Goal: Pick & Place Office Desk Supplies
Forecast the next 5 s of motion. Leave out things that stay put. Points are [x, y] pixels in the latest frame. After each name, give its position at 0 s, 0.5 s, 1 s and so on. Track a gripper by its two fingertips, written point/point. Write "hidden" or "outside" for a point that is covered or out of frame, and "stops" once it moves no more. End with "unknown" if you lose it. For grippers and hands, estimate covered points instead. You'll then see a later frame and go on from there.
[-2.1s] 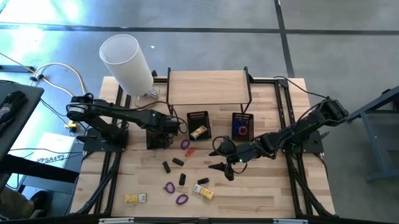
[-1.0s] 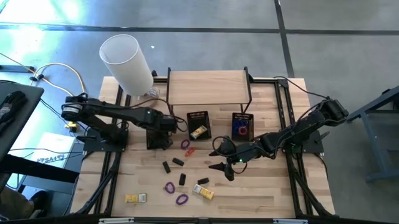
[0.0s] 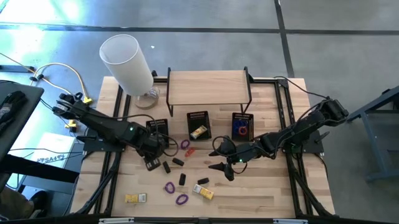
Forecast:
robot's left gripper: [152, 155]/[154, 158] [150, 155]/[154, 162] [141, 166]/[144, 175] [134, 178]/[138, 187] [143, 197]/[142, 209] [138, 202]/[135, 214] [141, 201]/[138, 212] [142, 198]/[139, 209] [142, 196]/[140, 207] [139, 194]/[138, 211] [142, 192]/[142, 209]

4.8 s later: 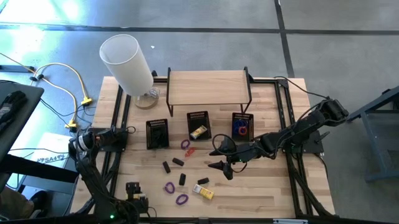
robot's left gripper: [142, 193]/[141, 210] [142, 193]/[142, 210] [141, 190]/[141, 206] [140, 193]/[140, 204] [141, 194]/[140, 201] [154, 187]/[152, 194] [186, 153]/[185, 161] [198, 129]/[194, 134] [203, 125]/[199, 130] stops
robot's right gripper: [208, 165]/[209, 155] [208, 165]/[209, 155] [208, 165]/[209, 155] [208, 165]/[209, 156] [208, 165]/[209, 156] [212, 178]/[211, 167] [221, 192]/[218, 181] stops

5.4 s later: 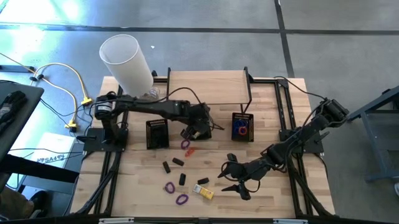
robot's left gripper: [206, 121]/[201, 129] [181, 137]/[177, 146] [162, 155]/[158, 165] [156, 169]/[151, 179] [155, 179]/[150, 189] [160, 179]/[157, 190] [163, 185]/[160, 197] [167, 182]/[163, 192] [172, 186]/[166, 195] [170, 185]/[165, 192] [169, 187]/[168, 189]
robot's right gripper: [222, 191]/[218, 179] [222, 191]/[219, 179] [221, 191]/[218, 179] [216, 186]/[213, 174] [211, 169]/[210, 159] [204, 163]/[203, 154] [206, 168]/[204, 159] [206, 170]/[204, 160] [205, 170]/[204, 160] [206, 172]/[204, 162] [206, 174]/[205, 164]

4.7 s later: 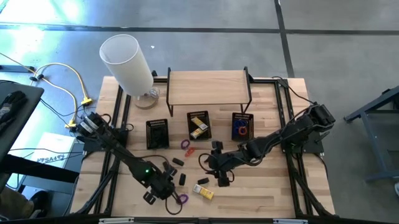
purple hair tie: hidden hidden hidden [193, 183] [195, 181] [197, 178] [197, 178] [197, 178] [198, 178] [203, 180] hidden
robot's left gripper: [170, 185]/[165, 191] [169, 187]/[169, 188] [179, 188]/[179, 188] [192, 187]/[192, 187] [194, 185]/[194, 185] [196, 182]/[196, 182] [195, 182]/[195, 182] [195, 182]/[195, 182] [196, 180]/[196, 181] [199, 172]/[197, 181] [195, 171]/[193, 180]
robot's right gripper: [206, 173]/[204, 163] [207, 178]/[206, 168] [213, 192]/[210, 182] [205, 174]/[205, 164] [204, 175]/[203, 167] [202, 180]/[200, 172] [198, 182]/[195, 175] [197, 181]/[196, 177] [197, 180]/[197, 179] [205, 179]/[205, 179] [228, 159]/[228, 158]

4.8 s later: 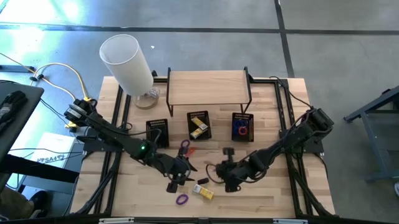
robot's left gripper: [197, 172]/[195, 180] [192, 171]/[190, 180] [189, 176]/[186, 184] [187, 179]/[184, 187] [187, 179]/[184, 187] [185, 171]/[183, 179] [176, 158]/[174, 165] [177, 153]/[176, 161] [179, 153]/[176, 164] [178, 155]/[176, 165] [178, 158]/[177, 162]
robot's right gripper: [217, 169]/[217, 169] [241, 142]/[241, 142] [243, 127]/[244, 126] [242, 126]/[242, 126] [237, 127]/[242, 122] [233, 123]/[239, 116] [224, 153]/[226, 142] [220, 157]/[223, 146] stops

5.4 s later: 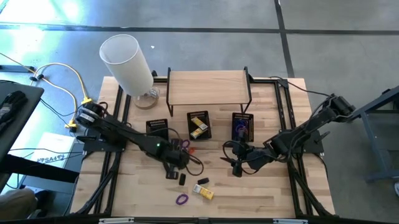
robot's left gripper: [183, 161]/[183, 161] [178, 155]/[178, 155] [151, 134]/[151, 134] [155, 133]/[155, 133] [160, 133]/[160, 133] [159, 134]/[159, 134] [157, 132]/[161, 135] [174, 132]/[176, 138] [180, 140]/[181, 146] [183, 136]/[186, 140] [183, 136]/[185, 142]
robot's right gripper: [220, 157]/[222, 147] [216, 163]/[217, 152] [216, 169]/[216, 157] [218, 174]/[218, 162] [218, 174]/[218, 162] [218, 173]/[218, 162] [218, 173]/[218, 162] [216, 170]/[216, 159] stops

